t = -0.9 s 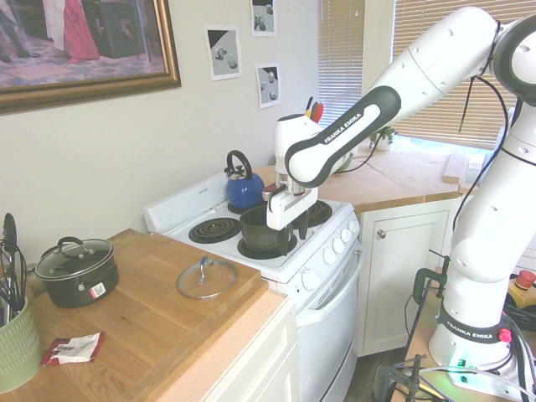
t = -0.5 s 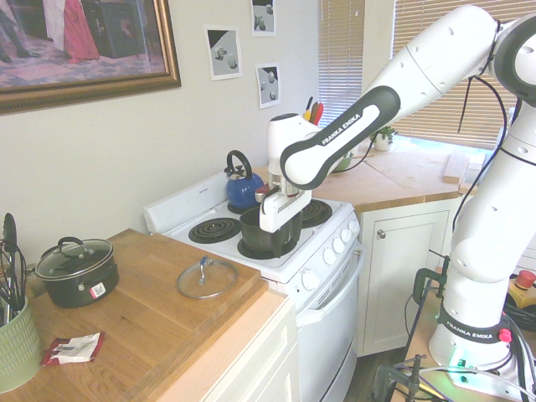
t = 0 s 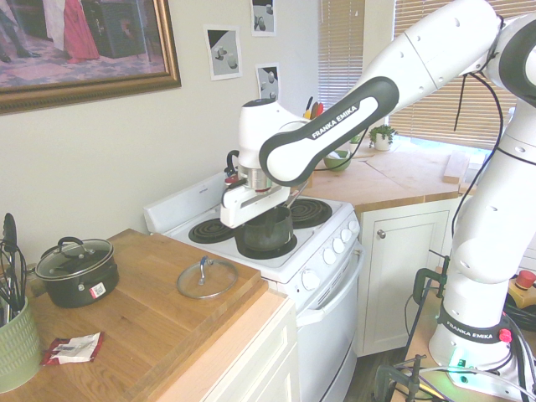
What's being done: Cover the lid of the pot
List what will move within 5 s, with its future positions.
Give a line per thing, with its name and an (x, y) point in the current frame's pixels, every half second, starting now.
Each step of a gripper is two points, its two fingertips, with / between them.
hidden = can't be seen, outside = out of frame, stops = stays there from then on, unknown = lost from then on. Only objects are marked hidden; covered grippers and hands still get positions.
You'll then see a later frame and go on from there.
small glass pot lid: (207, 278) (207, 278) (207, 278) (207, 278) (207, 278) (207, 278) (205, 279) (198, 272) (203, 239) (217, 211) (238, 199)
robot gripper: (242, 251)/(270, 234) (195, 269)/(230, 257) (184, 269)/(222, 262) (180, 268)/(218, 264) (182, 269)/(215, 266) (189, 267)/(210, 265) (195, 268)/(206, 267) (192, 263)/(199, 262) (197, 229)/(204, 229) (211, 201)/(218, 201) (232, 189)/(238, 189)

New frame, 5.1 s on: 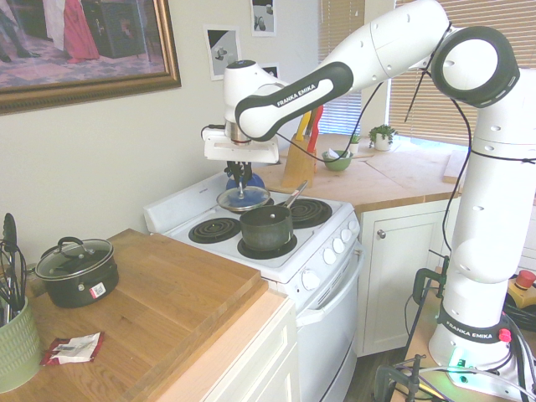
small glass pot lid: (244, 198) (263, 204) (266, 210) (268, 213) (267, 213) (264, 212) (264, 209) (264, 206) (264, 208) (264, 210) (265, 214)
robot gripper: (238, 188)/(244, 188) (258, 194)/(264, 194) (262, 200)/(268, 200) (264, 204)/(270, 204) (263, 204)/(269, 204) (260, 203)/(266, 203) (260, 199)/(265, 200) (260, 196)/(265, 197) (260, 198)/(265, 199) (260, 201)/(265, 201) (260, 205)/(266, 206)

